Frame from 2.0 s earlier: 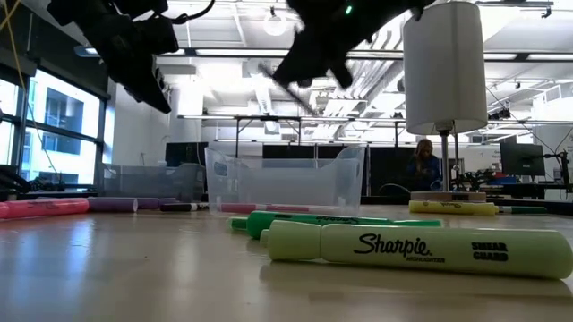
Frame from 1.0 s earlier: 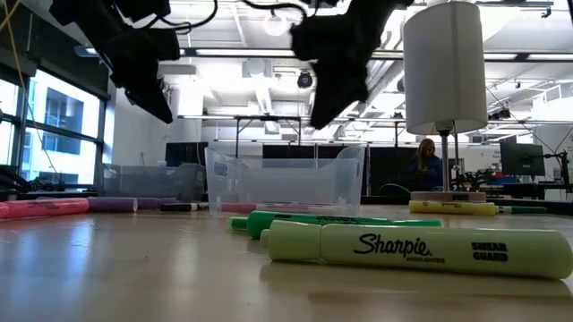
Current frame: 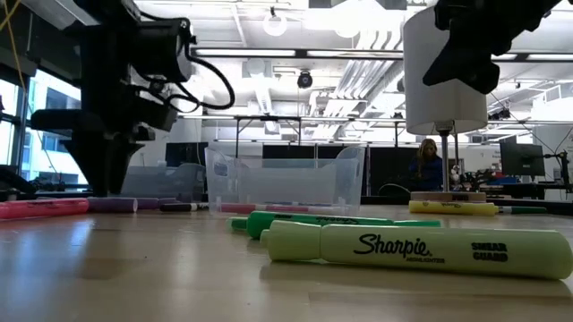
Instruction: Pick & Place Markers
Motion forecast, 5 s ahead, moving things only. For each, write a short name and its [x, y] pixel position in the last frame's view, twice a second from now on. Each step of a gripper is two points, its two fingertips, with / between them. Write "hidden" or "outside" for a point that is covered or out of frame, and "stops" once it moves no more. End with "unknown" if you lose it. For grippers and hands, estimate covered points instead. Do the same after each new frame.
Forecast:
purple highlighter: [105, 205] [98, 206] [94, 206] [97, 198] [135, 151] [159, 133] [158, 167] [152, 196] stops
pink highlighter: [39, 208] [38, 208] [27, 208] stops
robot's left gripper: [115, 194]/[103, 197] [116, 205]/[105, 207] [115, 219]/[108, 220] [145, 200]/[140, 201] [188, 124]/[183, 123] [188, 133]/[186, 133] [184, 146]/[183, 147] [186, 122]/[186, 120] [174, 108]/[174, 107] [152, 134]/[152, 134] [162, 127]/[162, 127]
robot's right gripper: [424, 80]/[424, 81] [425, 81]/[425, 81] [424, 80]/[424, 80] [424, 80]/[424, 80] [418, 75]/[418, 75] [417, 75]/[417, 75] [414, 77]/[414, 77] [414, 77]/[414, 77] [415, 82]/[415, 82] [434, 121]/[434, 121] [446, 164]/[446, 162]

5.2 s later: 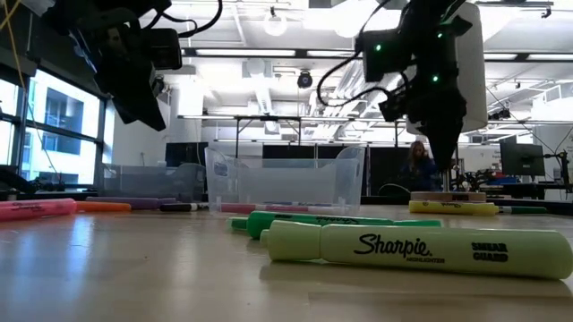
yellow highlighter: [453, 207] [453, 207] [457, 207] [459, 207] [466, 208] [466, 208] [467, 208] [477, 209] [492, 209] [503, 210] [507, 185]
robot's left gripper: [163, 127]/[163, 127] [161, 126]/[161, 126] [163, 125]/[163, 125] [168, 121]/[168, 121] [170, 120]/[170, 120] [170, 120]/[170, 120] [170, 120]/[170, 120] [173, 117]/[173, 117] [179, 112]/[179, 112] [181, 113]/[181, 113] [218, 94]/[219, 80]
robot's right gripper: [444, 175]/[444, 173] [455, 207]/[455, 204] [439, 196]/[441, 197] [449, 199]/[451, 198] [466, 209]/[467, 208] [444, 205]/[445, 205] [429, 202]/[429, 201] [448, 205]/[447, 203] [467, 209]/[464, 208] [483, 228]/[479, 226] [470, 185]/[469, 187]

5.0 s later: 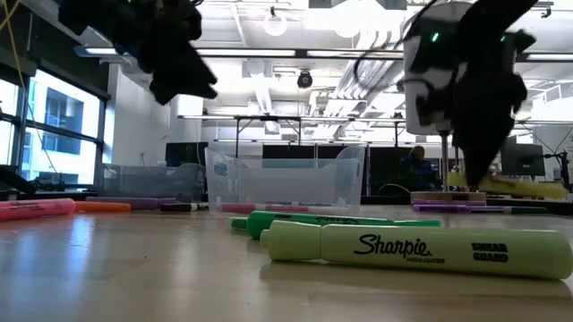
yellow highlighter: [507, 185] [415, 91] [338, 14] [337, 16] [338, 27] [335, 32] [263, 79] [163, 143] [155, 162] [147, 180] [141, 195]
robot's left gripper: [218, 94]/[219, 80] [263, 37]/[270, 17] [308, 15]/outside [345, 20]/outside [349, 25]/[353, 17] [348, 32]/[351, 25] [261, 95]/[262, 94] [162, 152]/[162, 152] [156, 154]/[157, 155] [168, 122]/[172, 119] [200, 97]/[205, 89]
robot's right gripper: [470, 185]/[469, 187] [362, 11]/[363, 18] outside outside outside/[334, 0] [333, 1]/[335, 11] [334, 26]/[341, 44] [335, 25]/[339, 40] [335, 28]/[340, 41] [368, 89]/[372, 96] [422, 100]/[423, 102]

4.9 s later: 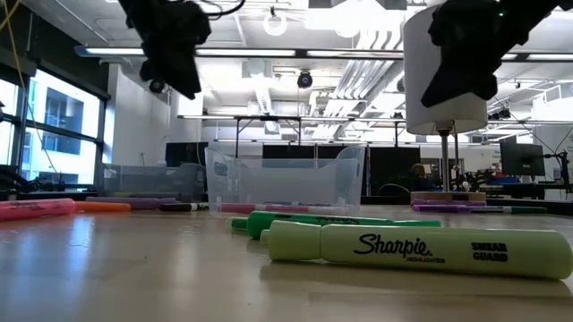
thin purple marker: [457, 208] [457, 208] [457, 208] [457, 208] [450, 208] [395, 159] [340, 110] [299, 146] [302, 194] [303, 204] [303, 204]
robot's left gripper: [196, 98]/[201, 91] [204, 87]/[210, 77] [199, 90]/[203, 81] [189, 94]/[193, 86] [190, 94]/[193, 86] [182, 95]/[183, 87] [176, 108]/[175, 103] [159, 131]/[157, 128] [159, 134]/[158, 133] [156, 143]/[158, 142] [100, 155]/[103, 156]
robot's right gripper: [422, 103]/[423, 105] [420, 113]/[420, 113] [423, 177]/[423, 176] [425, 205]/[427, 202] [433, 221]/[433, 220] [424, 188]/[425, 188] [333, 92]/[334, 92] [285, 138]/[286, 138] [306, 150]/[310, 149] [373, 103]/[376, 105] [433, 95]/[434, 96]

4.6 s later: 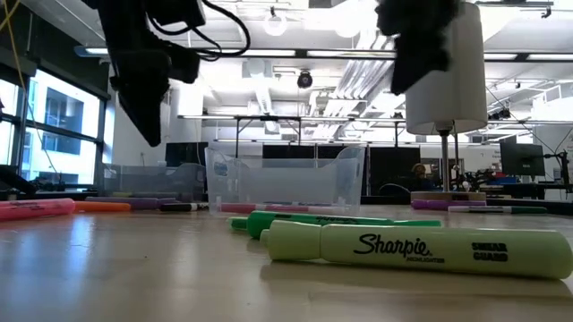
pink highlighter: [29, 208] [29, 208] [29, 208] [29, 208] [29, 208] [27, 209] [38, 174] [157, 83] [148, 148] [148, 192] [148, 192]
robot's left gripper: [154, 145]/[156, 143] [93, 164]/[96, 165] [64, 181]/[74, 181] [56, 185]/[73, 186] [54, 210]/[71, 214] [58, 219]/[70, 221] [101, 181]/[109, 179] [188, 81]/[189, 83] [173, 146]/[173, 148] [177, 155]/[177, 158] [192, 101]/[192, 100]
robot's right gripper: [391, 95]/[394, 97] [433, 97]/[434, 98] [429, 94]/[430, 95] [429, 94]/[430, 95] [428, 94]/[429, 95] [426, 92]/[427, 93] [425, 91]/[425, 92] [419, 87]/[420, 89] [412, 84]/[413, 85] [412, 84]/[413, 85] [433, 109]/[434, 110]

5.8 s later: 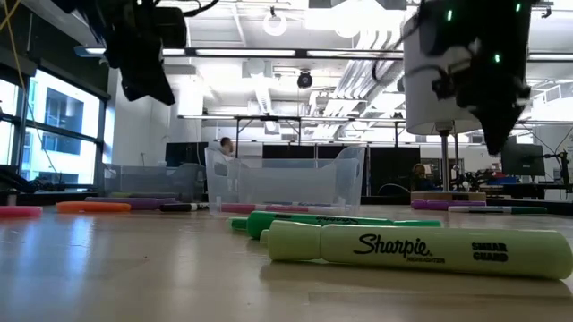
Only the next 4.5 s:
robot's left gripper: [172, 101]/[172, 101] [180, 91]/[180, 91] [180, 91]/[180, 90] [180, 90]/[180, 90] [180, 90]/[180, 90] [172, 89]/[172, 89] [174, 88]/[174, 88] [178, 85]/[178, 85] [186, 78]/[186, 78] [186, 78]/[186, 78]
robot's right gripper: [496, 157]/[498, 154] [518, 193]/[521, 188] [511, 207]/[515, 202] [514, 216]/[516, 211] [484, 195]/[498, 193] [490, 195]/[497, 194] [499, 195]/[501, 192] [487, 194]/[484, 193] [497, 206]/[484, 204] [498, 219]/[481, 216]

